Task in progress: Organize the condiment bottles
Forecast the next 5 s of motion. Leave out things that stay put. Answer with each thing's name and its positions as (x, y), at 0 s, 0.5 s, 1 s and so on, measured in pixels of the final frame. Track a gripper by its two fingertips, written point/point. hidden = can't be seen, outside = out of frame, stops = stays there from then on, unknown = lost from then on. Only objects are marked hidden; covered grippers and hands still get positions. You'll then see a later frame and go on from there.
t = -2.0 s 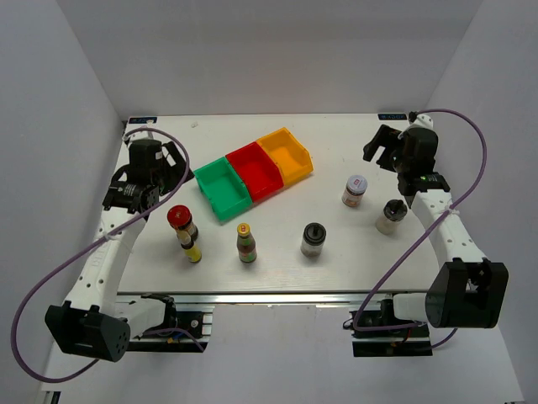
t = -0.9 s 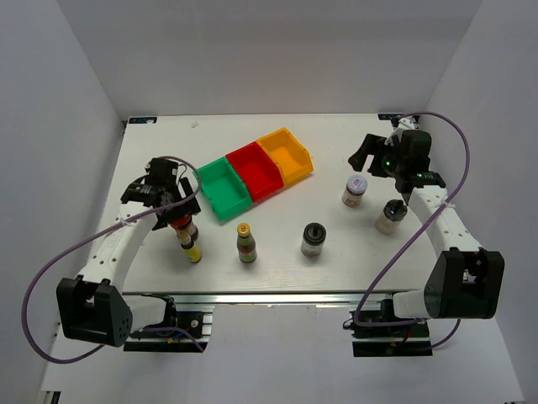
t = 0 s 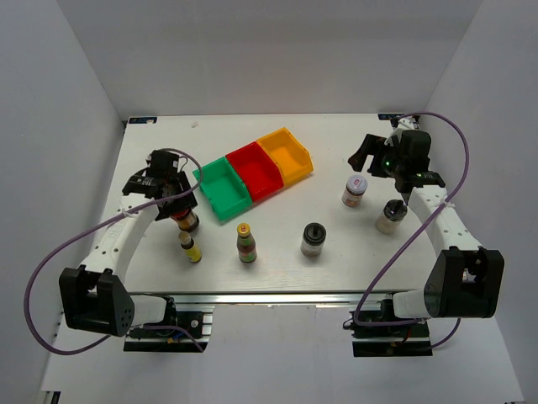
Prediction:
red-lid sauce jar: (183, 215) (202, 149) (215, 166) (216, 171) (214, 174) stops
yellow-cap green-label bottle: (245, 243) (245, 243) (245, 243) (245, 243) (245, 243) (245, 243) (245, 243) (245, 243) (245, 243) (246, 242) (251, 228)
robot's left gripper: (169, 214)/(191, 206) (187, 149)/(210, 143) (199, 160)/(221, 157) (202, 164)/(223, 161) (202, 170)/(223, 167) (197, 163)/(223, 160) (185, 167)/(212, 159) (172, 209)/(198, 196) stops
robot's right gripper: (350, 159)/(372, 163) (350, 159)/(373, 163) (350, 161)/(373, 166) (350, 167)/(372, 172) (350, 169)/(373, 173) (353, 173)/(376, 177) (328, 178)/(352, 175) (259, 233)/(267, 206) (243, 252)/(246, 227) (234, 240)/(236, 229) (240, 223)/(244, 213)

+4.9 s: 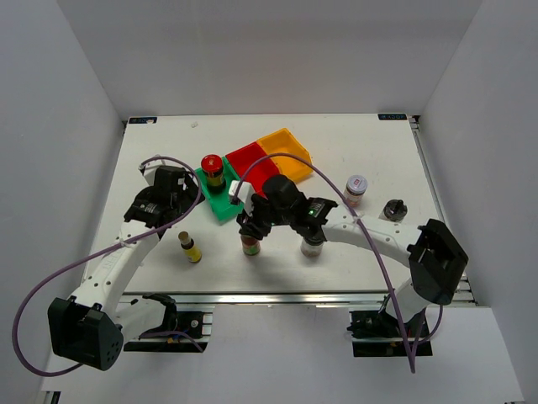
yellow-cap green-label bottle: (250, 237) (261, 171) (252, 161) (246, 152) stops
small yellow-label bottle: (190, 247) (190, 247) (190, 247) (190, 247) (190, 247) (190, 247) (190, 247) (192, 247) (201, 242) (227, 203) (247, 166)
robot's left gripper: (172, 210)/(197, 195) (172, 211)/(196, 195) (171, 213)/(195, 198) (170, 215)/(195, 200) (171, 216)/(195, 201) (171, 211)/(197, 197) (172, 240)/(200, 228) (182, 243)/(195, 238) (190, 238)/(201, 235) (215, 196)/(225, 194) (243, 142)/(252, 141)
robot's right gripper: (239, 230)/(242, 219) (254, 150)/(262, 143) (242, 149)/(249, 143) (237, 139)/(245, 134) (229, 139)/(248, 126) (240, 124)/(262, 110) (272, 161)/(295, 149) (281, 165)/(305, 155) (286, 169)/(311, 160) (303, 168)/(329, 161) (314, 164)/(340, 159)

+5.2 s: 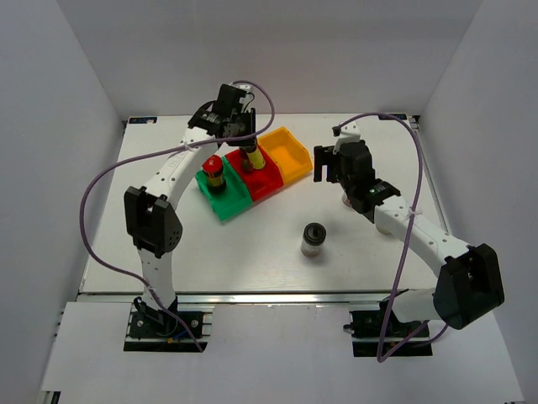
small yellow-label bottle: (253, 154) (255, 161) (254, 166) stops
clear black-cap shaker: (313, 240) (313, 240) (313, 240) (313, 240) (313, 240) (313, 240) (313, 240) (306, 205) (292, 144) (283, 140) (281, 143)
robot's left gripper: (247, 143)/(257, 143) (249, 151)/(259, 152) (249, 157)/(259, 158) (249, 160)/(259, 161) (240, 157)/(266, 159) (215, 163)/(244, 159) (193, 192)/(221, 183) (196, 192)/(224, 182) (192, 188)/(219, 178) (180, 182)/(206, 170) (182, 185)/(207, 174)
robot's right gripper: (316, 164)/(343, 160) (319, 165)/(346, 162) (319, 171)/(345, 167) (320, 175)/(346, 172) (316, 179)/(341, 174) (290, 218)/(312, 204) (301, 239)/(322, 226) (305, 227)/(324, 218) (284, 140)/(304, 135) (274, 137)/(292, 131) (270, 141)/(286, 135)

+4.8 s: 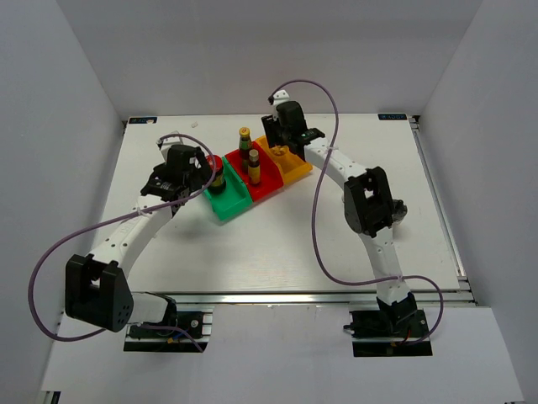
white-lid jar: (354, 191) hidden (354, 191) (354, 191) (354, 191) (354, 191) (354, 191) (352, 190) (348, 190) (305, 184) (240, 188)
robot's left gripper: (182, 184)/(208, 173) (182, 186)/(207, 175) (184, 182)/(210, 172) (267, 150)/(292, 159) (338, 168)/(356, 186) (345, 167)/(364, 183) (354, 173)/(371, 189) (346, 176)/(363, 190) (347, 178)/(361, 190) (303, 172)/(322, 182) (220, 177)/(241, 179)
robot's right gripper: (271, 137)/(287, 131) (268, 140)/(289, 133) (271, 126)/(294, 119) (353, 140)/(380, 145) (413, 166)/(437, 182) (411, 169)/(435, 185) (409, 171)/(433, 187) (408, 170)/(431, 185) (405, 169)/(429, 184) (402, 167)/(426, 181) (400, 167)/(424, 180)

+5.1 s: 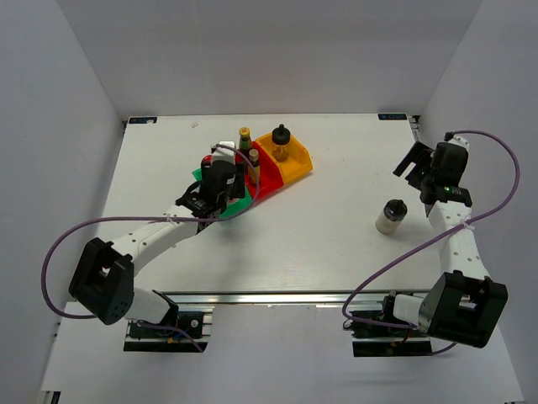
black-cap shaker of white powder: (391, 217) (391, 217) (391, 217) (391, 217) (391, 217) (396, 189) (398, 185) (399, 183) (399, 183) (381, 174) (311, 140)
robot's left gripper: (218, 179)/(239, 180) (216, 178)/(236, 178) (212, 189)/(232, 187) (209, 182)/(235, 176) (199, 164)/(226, 154) (190, 168)/(218, 158) (187, 169)/(215, 158) (176, 168)/(203, 156) (174, 169)/(201, 157) (173, 169)/(200, 156) (168, 173)/(195, 159)
robot's right gripper: (400, 166)/(424, 180) (396, 171)/(419, 184) (391, 179)/(414, 191) (398, 192)/(422, 207) (388, 205)/(413, 217) (393, 210)/(398, 212) (385, 196)/(410, 207) (387, 168)/(412, 178) (392, 174)/(413, 183) (386, 171)/(405, 177) (305, 138)/(324, 135)

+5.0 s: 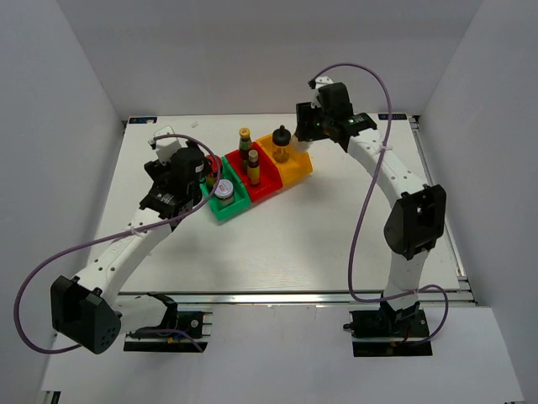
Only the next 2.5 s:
clear black-cap shaker: (281, 143) (274, 137) stops
black-cap shaker of white powder: (304, 136) (292, 136) (288, 146) stops
robot's left gripper: (168, 173)/(195, 159) (169, 175)/(196, 160) (169, 175)/(196, 161) (168, 177)/(195, 163) (169, 182)/(196, 168) (167, 185)/(191, 169)
robot's right gripper: (298, 134)/(317, 131) (287, 141)/(304, 138) (281, 147)/(298, 142) (277, 146)/(298, 140) (315, 124)/(341, 123) (367, 177)/(391, 186)

